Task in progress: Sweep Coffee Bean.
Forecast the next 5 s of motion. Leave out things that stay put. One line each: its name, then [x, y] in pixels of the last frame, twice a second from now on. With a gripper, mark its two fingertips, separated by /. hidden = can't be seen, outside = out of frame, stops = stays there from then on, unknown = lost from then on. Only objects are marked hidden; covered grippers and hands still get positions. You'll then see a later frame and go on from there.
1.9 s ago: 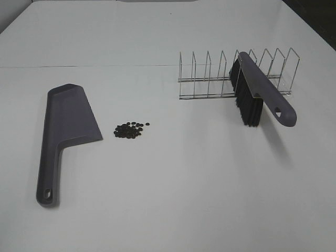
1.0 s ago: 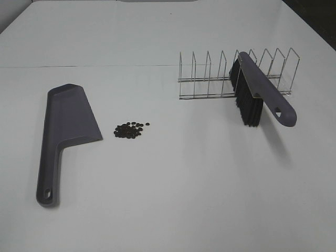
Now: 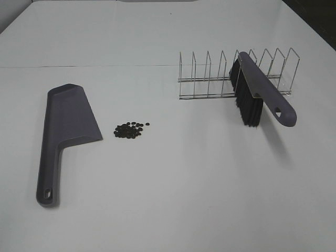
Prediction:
left gripper: outside outside outside outside outside outside [0, 155]/[30, 145] [6, 159]/[40, 149] [16, 166]/[56, 155] [25, 172]/[71, 160] [28, 170]/[57, 165]
right gripper: outside outside outside outside outside [334, 126]/[335, 131] [333, 133]/[335, 138] [332, 135]/[335, 140] [331, 133]/[335, 138] [330, 130]/[335, 135] [329, 130]/[335, 135]

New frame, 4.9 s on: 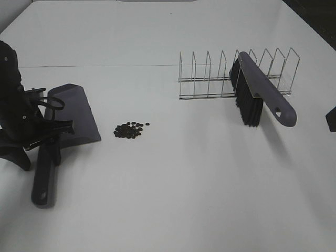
gray dustpan: [63, 133] [64, 136] [70, 140] [75, 146] [63, 148] [58, 143] stops
left gripper: [28, 170]/[58, 165] [29, 167]/[51, 168] [35, 168]/[51, 172] [38, 175]/[55, 179] [24, 175]/[41, 180] [17, 170]/[34, 174] [19, 167]/[36, 171] [19, 167]/[37, 171] [19, 169]/[37, 172] stops
right gripper: [330, 130]/[335, 135] [327, 130]/[335, 135] [328, 111]/[335, 116] [333, 80]/[335, 87] outside [309, 51]/[335, 55] [287, 48]/[322, 51] [259, 49]/[299, 52] [247, 60]/[282, 62] [235, 71]/[266, 72] [242, 78]/[265, 78]

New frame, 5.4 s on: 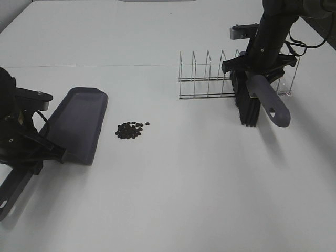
gray dustpan: [58, 143] [58, 143] [58, 143] [58, 143] [58, 143] [59, 143] [61, 143] [64, 145] [66, 147] stops
gray brush with black bristles: [257, 91] [262, 92] [275, 73] [293, 62] [312, 63] [290, 94] [261, 112] [220, 115] [185, 124] [161, 130] [137, 135]
left gripper: [19, 171]/[37, 174] [19, 171]/[37, 174] [19, 171]/[37, 175] [19, 171]/[37, 175] [18, 171]/[36, 175] [18, 170]/[36, 174] [20, 170]/[38, 174] [24, 171]/[41, 175] [25, 173]/[43, 177] [27, 174]/[44, 179] [29, 176]/[46, 180]
right gripper: [247, 84]/[264, 82] [249, 89]/[266, 85] [256, 73]/[275, 67] [272, 62]/[293, 55] [292, 63]/[316, 55] [267, 94]/[291, 86] [235, 112]/[258, 104] [196, 116]/[214, 109] [165, 123]/[182, 117] [141, 127]/[159, 121] [118, 131]/[136, 126]

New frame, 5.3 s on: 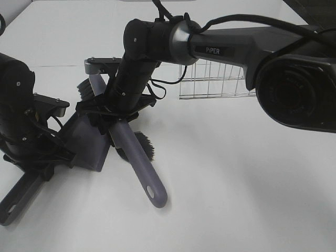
gray dustpan: [68, 150] [68, 150] [68, 150] [68, 150] [69, 150] [71, 150] [75, 148] [82, 145] [82, 139] [82, 132] [81, 132]
gray brush with black bristles: [124, 139] [116, 132] [108, 114] [110, 98] [137, 63] [177, 48] [269, 73] [323, 124] [304, 120] [280, 112] [270, 112]
dark coffee beans: hidden [90, 137] [82, 141] [81, 141] [82, 140] [82, 140] [86, 138] [89, 135] [89, 129] [89, 123] [89, 123]
left gripper: [29, 176]/[47, 181] [29, 176]/[47, 181] [29, 176]/[47, 181] [29, 176]/[47, 181] [31, 178]/[49, 182] [32, 179]/[50, 183] [38, 178]/[57, 183] [47, 178]/[66, 182] [48, 173]/[67, 176] [48, 167]/[68, 170] [47, 166]/[67, 170]
right gripper: [105, 133]/[123, 129] [97, 126]/[117, 121] [90, 112]/[111, 105] [94, 101]/[116, 92] [115, 66]/[138, 56] [150, 47]/[174, 37] [242, 72]/[268, 62] [306, 124]/[332, 115] [286, 119]/[310, 111] [261, 110]/[283, 104] [251, 110]/[271, 104]

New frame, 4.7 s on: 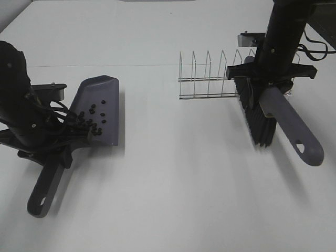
gray dustpan: [82, 130] [81, 133] [81, 133] [79, 137] [79, 137] [79, 137] [79, 137] [79, 139] [78, 136] [79, 124] [83, 119]
gray brush with black bristles: [272, 109] [269, 113] [270, 100] [260, 90] [257, 85] stops
dark coffee beans: [89, 121] [89, 124] [89, 124] [87, 128] [87, 128] [87, 128] [87, 128] [87, 129] [86, 126] [86, 113] [89, 110]
left gripper: [48, 165]/[68, 168] [46, 167]/[66, 171] [46, 167]/[66, 171] [44, 170]/[65, 174] [44, 170]/[65, 174] [44, 170]/[65, 174] [44, 170]/[65, 174] [44, 171]/[64, 175] [43, 169]/[64, 173] [43, 158]/[65, 162] [49, 154]/[69, 157]
right gripper: [253, 107]/[274, 101] [251, 110]/[270, 105] [251, 98]/[270, 93] [245, 90]/[263, 86] [244, 85]/[261, 81] [242, 84]/[261, 79] [238, 80]/[260, 76] [234, 66]/[264, 64] [240, 36]/[272, 36] [260, 15]/[297, 14] [292, 38]/[325, 39]

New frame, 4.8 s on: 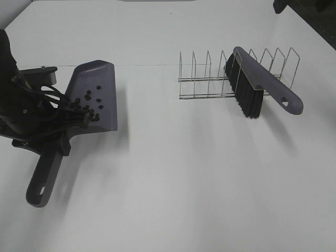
gray dustpan: [80, 117] [88, 123] [90, 126] [93, 128] [95, 131] stops
dark coffee beans: [86, 107] [93, 114] [94, 118] [95, 122] [95, 125] stops
left gripper: [45, 153]/[66, 156] [55, 156]/[74, 159] [55, 156]/[81, 157] [55, 155]/[88, 154] [50, 146]/[90, 145] [19, 90]/[57, 94] [0, 66]/[17, 68] outside outside outside outside
right gripper: [277, 13]/[319, 12] [313, 76]/[335, 79] outside outside outside outside outside outside outside outside outside

